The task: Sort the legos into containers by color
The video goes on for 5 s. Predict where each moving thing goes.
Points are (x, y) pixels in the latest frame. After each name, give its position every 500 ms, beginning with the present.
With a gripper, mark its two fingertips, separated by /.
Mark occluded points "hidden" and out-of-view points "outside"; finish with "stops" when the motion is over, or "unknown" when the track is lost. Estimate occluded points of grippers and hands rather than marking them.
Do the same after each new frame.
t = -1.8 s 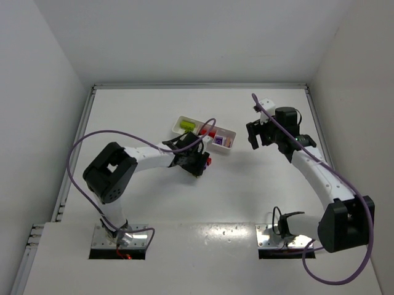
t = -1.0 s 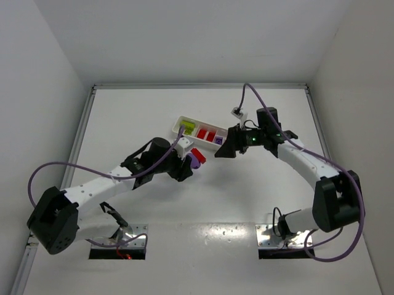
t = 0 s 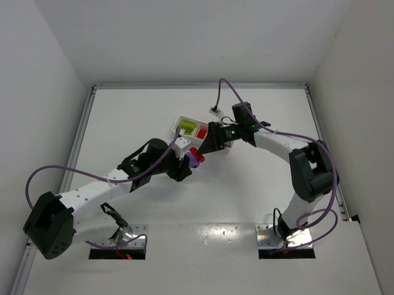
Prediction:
red lego brick: (197, 154) (196, 153) (202, 136) (208, 125) (207, 128) (205, 133) stops
rounded purple lego piece: (192, 160) (191, 159) (187, 155) (183, 154) (180, 150) (180, 148) (183, 144) (185, 143) (188, 141) (206, 136) (223, 136)
robot's left gripper: (184, 164)/(192, 172) (183, 163)/(191, 171) (179, 162)/(187, 169) (174, 160)/(182, 166) (172, 154)/(181, 160) (172, 153)/(181, 159) (175, 148)/(183, 154) (177, 147)/(185, 152) (179, 147)/(188, 154) (179, 151)/(187, 158) (180, 152)/(188, 157)
robot's right gripper: (197, 153)/(203, 152) (197, 154)/(198, 154) (209, 127)/(211, 126) (210, 131)/(214, 129) (209, 129)/(213, 128) (203, 134)/(213, 129) (189, 139)/(194, 136) (186, 143)/(191, 140) (188, 140)/(189, 140) (216, 125)/(218, 125) (225, 139)/(228, 138)

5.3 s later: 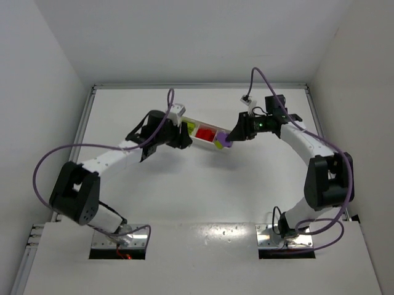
rounded purple lego piece: (225, 140) (226, 139) (222, 135) (209, 127) (207, 123) (220, 121) (230, 121) (234, 126) (228, 132) (226, 135) (221, 137)
lime green lego brick: (219, 144) (220, 144) (216, 139) (204, 133) (196, 131) (189, 130) (184, 129) stops
robot's left gripper: (183, 137)/(192, 141) (179, 121)/(189, 124) (176, 126)/(192, 128) (193, 125)/(199, 127) (197, 131)/(198, 131) (194, 139)/(195, 140) (180, 117)/(185, 118) (178, 126)/(187, 128) (179, 116)/(193, 119) (174, 109)/(190, 113) (167, 118)/(185, 122)
robot's right gripper: (227, 139)/(229, 138) (228, 138)/(231, 137) (227, 135)/(229, 135) (211, 125)/(213, 126) (206, 124)/(208, 125) (218, 117)/(220, 117) (232, 124)/(235, 124) (236, 125)/(239, 125) (229, 133)/(233, 132) (227, 134)/(231, 132) (220, 133)/(234, 127)

